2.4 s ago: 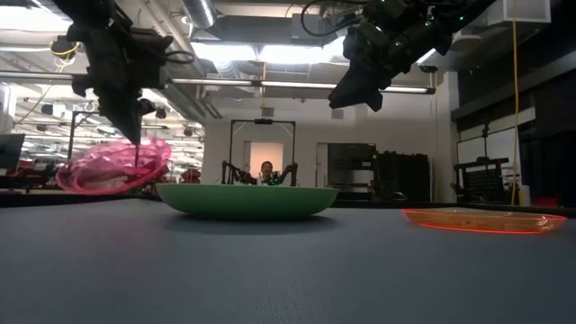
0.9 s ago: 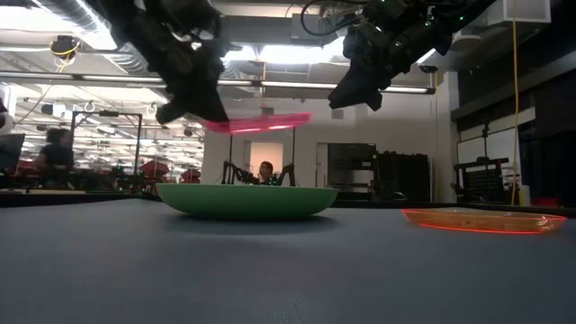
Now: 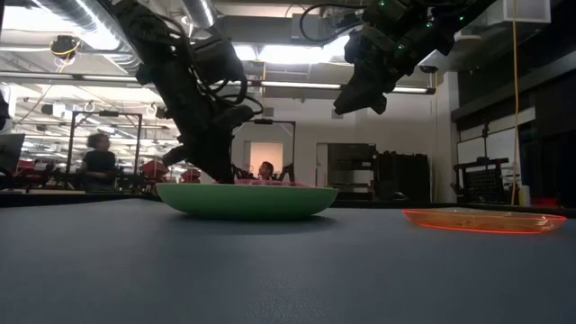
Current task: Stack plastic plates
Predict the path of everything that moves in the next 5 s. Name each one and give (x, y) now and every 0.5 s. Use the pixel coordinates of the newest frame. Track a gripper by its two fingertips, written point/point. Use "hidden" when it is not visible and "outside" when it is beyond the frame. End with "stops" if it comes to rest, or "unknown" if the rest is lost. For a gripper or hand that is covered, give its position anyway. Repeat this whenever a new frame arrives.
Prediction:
robot's left gripper: (230, 185)/(230, 185) (230, 185)/(230, 185) (228, 184)/(235, 180) (235, 152)/(242, 147) (239, 105)/(244, 97) (238, 92)/(242, 83) (235, 85)/(239, 75) stops
robot's right gripper: (336, 107)/(336, 112) (335, 107)/(336, 112) (335, 107)/(336, 112) (336, 107)/(337, 113) (337, 108)/(338, 113) (348, 118)/(349, 123) (372, 133)/(371, 137) (393, 152)/(391, 159) (404, 180)/(394, 187) (413, 203)/(401, 210) (424, 210)/(409, 216)

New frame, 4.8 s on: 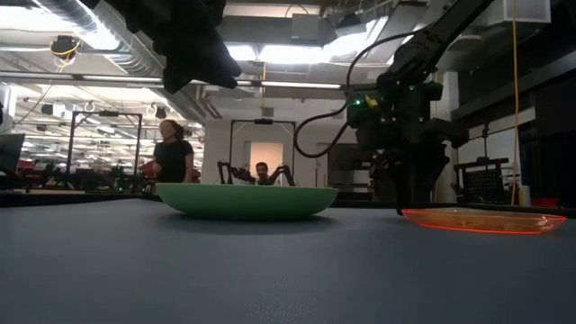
translucent orange plate: (484, 221) (484, 221) (484, 221) (479, 213) (468, 203) (450, 207) (399, 186) (313, 149) (269, 151) (264, 168) (269, 176)
robot's right gripper: (416, 208)/(402, 214) (434, 217)/(419, 223) (431, 218)/(416, 224) (427, 220)/(417, 223) (422, 221)/(419, 222) (411, 206)/(411, 206) (371, 170)/(371, 170) (314, 136)/(314, 136) (290, 141)/(290, 141) (287, 158)/(287, 158) (289, 164)/(289, 164)

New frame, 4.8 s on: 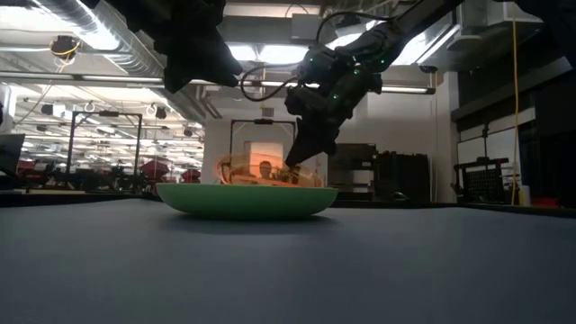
robot's left gripper: (237, 84)/(240, 74) (237, 84)/(240, 74) (237, 84)/(240, 74) (236, 83)/(239, 73) (220, 92)/(221, 81) (143, 127)/(140, 118) (83, 139)/(77, 131) (69, 138)/(59, 131) (64, 142)/(55, 136) (7, 173)/outside outside
robot's right gripper: (288, 163)/(288, 163) (289, 164)/(289, 164) (287, 162)/(290, 166) (287, 162)/(290, 166) (288, 157)/(290, 162) (299, 139)/(300, 144) (297, 123)/(296, 129) (344, 65)/(339, 72) (406, 86)/(397, 94) (410, 89)/(401, 98) (410, 89)/(401, 98)

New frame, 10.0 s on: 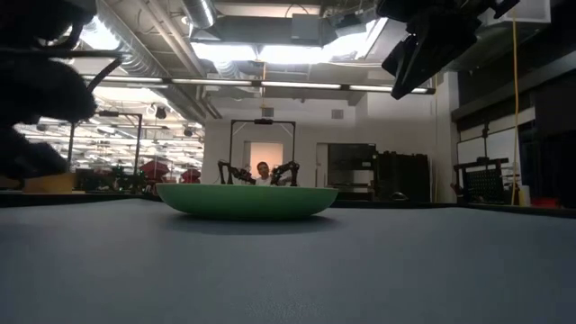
translucent pink plate: hidden (101, 146) (259, 142) (262, 156) (264, 170) (265, 173) (260, 184) (259, 187) (259, 187) hidden hidden
robot's left gripper: outside (116, 160)/(116, 160) (211, 152)/(211, 152) (215, 159)/(215, 159) (218, 178)/(218, 178) (217, 179)/(217, 179) (216, 180)/(219, 177) (212, 183)/(221, 175) (215, 171)/(223, 163) (197, 180)/(206, 171) (206, 140)/(212, 129)
robot's right gripper: (405, 91)/(397, 98) (386, 76)/(379, 84) (379, 77)/(372, 84) (364, 63)/(358, 71) (365, 64)/(359, 72) (366, 65)/(360, 73) (367, 64)/(360, 72) (374, 72)/(368, 80) (390, 86)/(382, 93) (411, 93)/(401, 101) (412, 94)/(403, 102)

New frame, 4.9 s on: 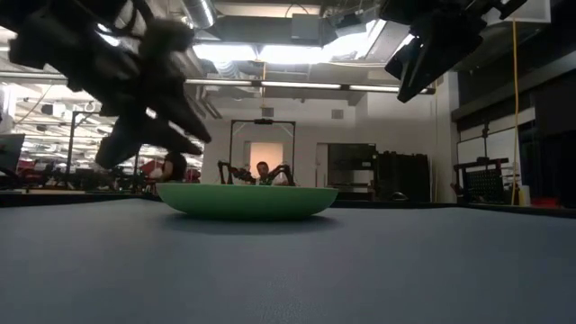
translucent orange plate: hidden hidden hidden hidden hidden hidden hidden hidden (420, 146) (302, 116) (279, 130)
robot's left gripper: (202, 153)/(209, 142) (205, 119)/(209, 108) stops
robot's right gripper: (412, 94)/(403, 102) (440, 81)/(426, 92) (574, 90)/(544, 103) outside outside outside outside (554, 209)/(554, 209) (391, 139)/(391, 139) (331, 115)/(331, 115) (315, 139)/(315, 139)

